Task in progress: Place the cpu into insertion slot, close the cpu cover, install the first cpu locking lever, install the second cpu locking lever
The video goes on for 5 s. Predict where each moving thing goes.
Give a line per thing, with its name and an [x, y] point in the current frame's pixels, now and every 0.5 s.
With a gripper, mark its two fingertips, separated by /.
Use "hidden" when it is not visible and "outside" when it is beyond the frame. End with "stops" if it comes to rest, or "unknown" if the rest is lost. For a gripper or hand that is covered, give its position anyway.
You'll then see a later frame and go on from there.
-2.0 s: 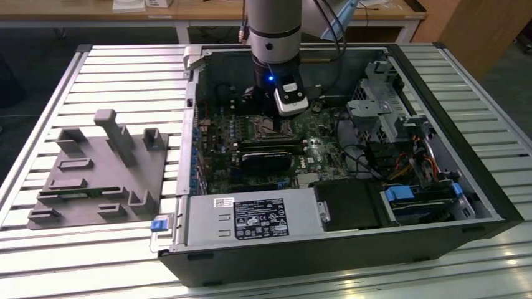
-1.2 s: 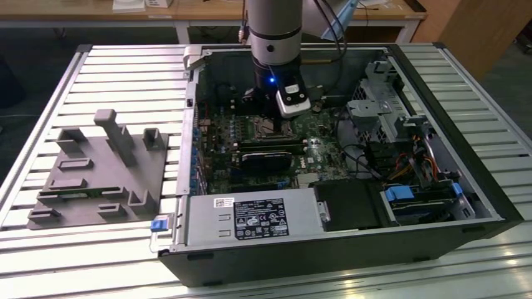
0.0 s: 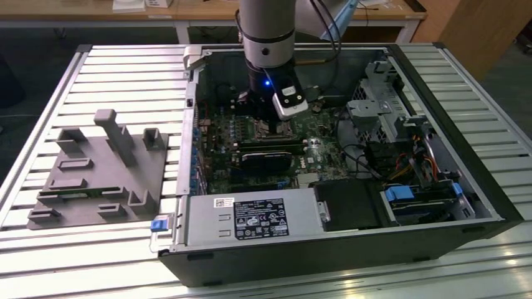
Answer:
gripper: [274, 135]/[274, 135] [271, 137]/[271, 137] [270, 138]/[269, 138] [269, 139]/[269, 139] [268, 140]/[268, 140] [267, 140]/[266, 140] stops

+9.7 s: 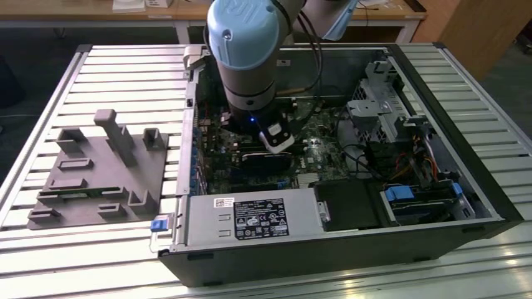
gripper: [258, 140]/[257, 140] [257, 140]/[257, 140] [257, 140]/[257, 140] [255, 141]/[255, 142] [255, 140]/[255, 140] [255, 136]/[255, 136] [256, 131]/[255, 131] [256, 134]/[256, 134] [260, 136]/[260, 136] [265, 135]/[265, 135] [269, 135]/[269, 135]

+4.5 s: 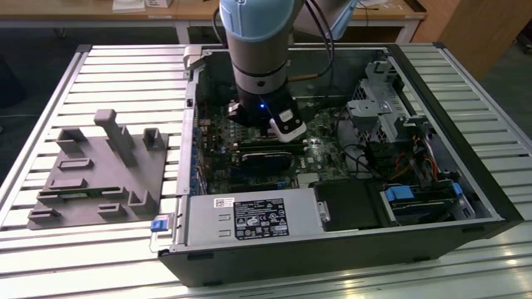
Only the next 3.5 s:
gripper: [265, 135]/[265, 135] [269, 135]/[269, 135] [272, 133]/[271, 133] [273, 132]/[273, 132] [275, 132]/[274, 132] [275, 128]/[275, 128] stops

